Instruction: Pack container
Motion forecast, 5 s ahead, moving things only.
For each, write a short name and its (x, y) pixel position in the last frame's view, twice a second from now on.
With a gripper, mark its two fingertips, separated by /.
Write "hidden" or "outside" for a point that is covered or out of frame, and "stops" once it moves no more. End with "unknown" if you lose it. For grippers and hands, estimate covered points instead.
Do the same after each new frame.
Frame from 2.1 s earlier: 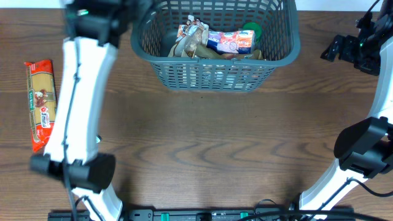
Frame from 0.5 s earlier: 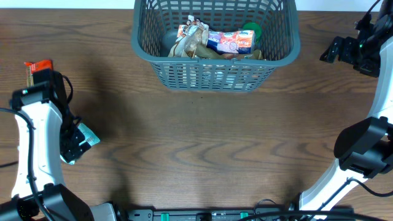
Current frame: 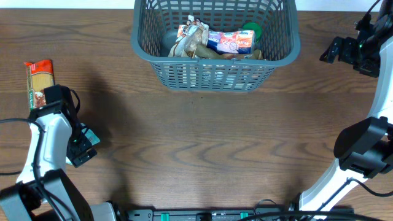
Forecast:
light teal packet: (76, 143) (77, 144) (79, 145) (80, 116) (87, 40) hidden (183, 25) (176, 33) (168, 42) stops
robot's left gripper: (83, 161)/(66, 137) (84, 162)/(70, 141) (79, 152)/(78, 150) (67, 115)/(68, 113) (82, 29)/(85, 29) outside (177, 11)/(179, 13) (173, 31)/(182, 43) (160, 4)/(180, 31) outside/(97, 14) outside/(24, 57)

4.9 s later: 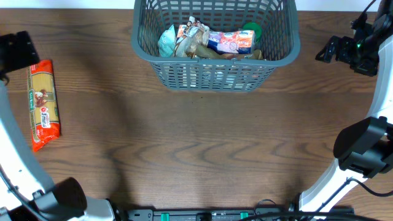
orange spaghetti pack: (42, 104) (42, 104) (42, 104) (42, 104) (41, 102) (55, 98) (69, 49) hidden hidden (200, 42) (201, 45)
robot's left gripper: outside/(26, 52) (11, 82)/(43, 70) (21, 89)/(52, 82) (30, 101)/(59, 94) (43, 98)/(46, 97) (56, 96)/(59, 95) (58, 31)/(61, 31) outside (207, 25)/(208, 28) (199, 24)/(206, 52) outside/(151, 15)
robot's right gripper: (321, 58)/(351, 69) (321, 58)/(351, 69) (321, 59)/(351, 69) (321, 58)/(351, 70) (321, 58)/(351, 70) (321, 59)/(351, 70) (321, 59)/(351, 70) (321, 59)/(351, 70) (321, 60)/(351, 70) (322, 55)/(353, 64) (335, 27)/(368, 35)

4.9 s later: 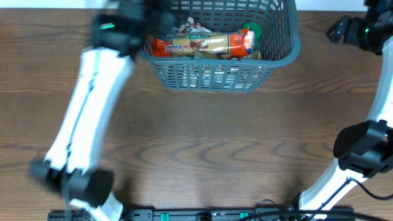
robot's left gripper: outside/(170, 16) (78, 45)/(122, 59) (82, 94)/(123, 104) (83, 122)/(123, 128) stops
robot's right gripper: (332, 32)/(365, 40) (344, 43)/(383, 54) (319, 71)/(360, 78) (291, 133)/(328, 134) (290, 145)/(328, 146) (290, 142)/(328, 142) (284, 140)/(320, 137) (272, 125)/(305, 121) stops

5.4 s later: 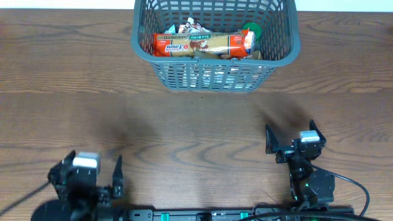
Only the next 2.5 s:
robot's left gripper: (78, 152)/(120, 158) (84, 121)/(124, 123) (90, 122)/(126, 121) (99, 124)/(133, 126) stops

